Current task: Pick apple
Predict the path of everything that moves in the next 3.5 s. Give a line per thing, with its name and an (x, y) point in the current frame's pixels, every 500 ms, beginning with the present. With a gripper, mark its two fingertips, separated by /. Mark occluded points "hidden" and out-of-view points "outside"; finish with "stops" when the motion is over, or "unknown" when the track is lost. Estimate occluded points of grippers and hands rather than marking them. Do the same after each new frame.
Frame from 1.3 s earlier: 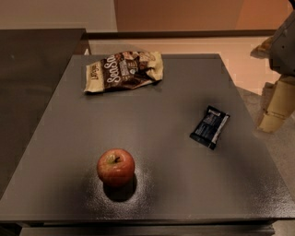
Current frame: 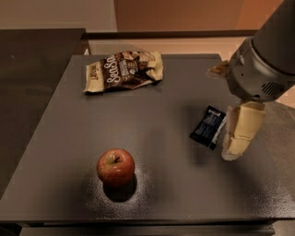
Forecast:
red apple: (116, 168) (116, 168) (116, 168) (116, 168) (116, 168) (112, 163) (104, 150) (97, 137)
robot gripper: (208, 73)/(228, 158) (168, 93)/(192, 176) (138, 108)/(164, 190) (117, 120)/(143, 200) (109, 133)/(130, 197) (105, 141)/(120, 186) (97, 131)/(110, 171) (91, 118)/(103, 159)

